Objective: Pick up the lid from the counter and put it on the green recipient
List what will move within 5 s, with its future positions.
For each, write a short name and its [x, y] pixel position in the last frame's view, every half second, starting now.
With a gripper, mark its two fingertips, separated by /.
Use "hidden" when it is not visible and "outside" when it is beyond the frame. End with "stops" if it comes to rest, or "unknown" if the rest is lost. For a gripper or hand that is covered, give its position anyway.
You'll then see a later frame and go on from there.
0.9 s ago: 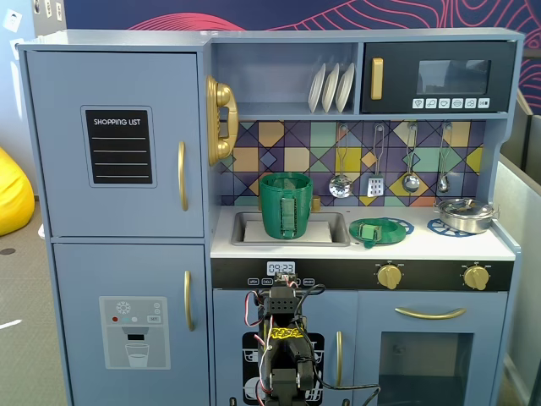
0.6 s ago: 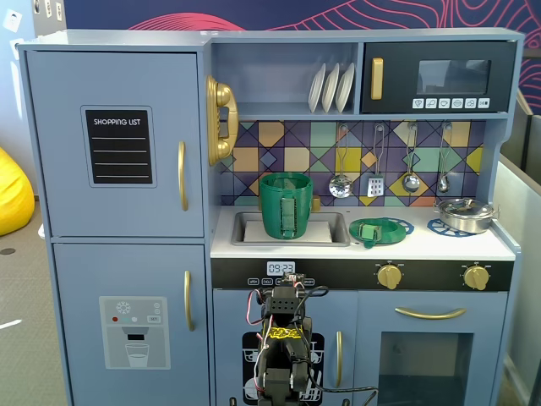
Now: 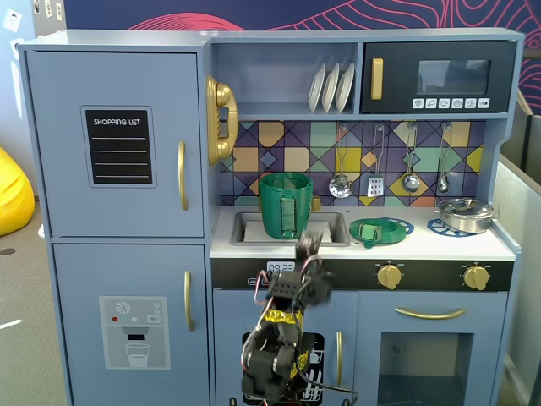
green round lid: [377, 231] [377, 231] [377, 231] [377, 231] [356, 204] [330, 170] [283, 153] [284, 160] [285, 174] [286, 179] [286, 179]
black robot gripper: [315, 273]/[325, 275] [341, 246]/[356, 250] [355, 237]/[372, 240] [364, 232]/[378, 234] [347, 204]/[360, 205] [324, 169]/[337, 170] [281, 152]/[295, 152] [283, 158]/[297, 158] [284, 170]/[298, 170] [283, 174]/[299, 174] [277, 167]/[299, 167]

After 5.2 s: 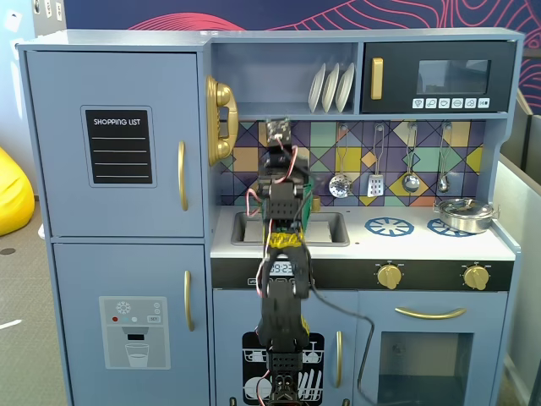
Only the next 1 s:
black robot gripper: [275, 164]/[299, 164] [280, 256]/[292, 256] [283, 304]/[290, 304]

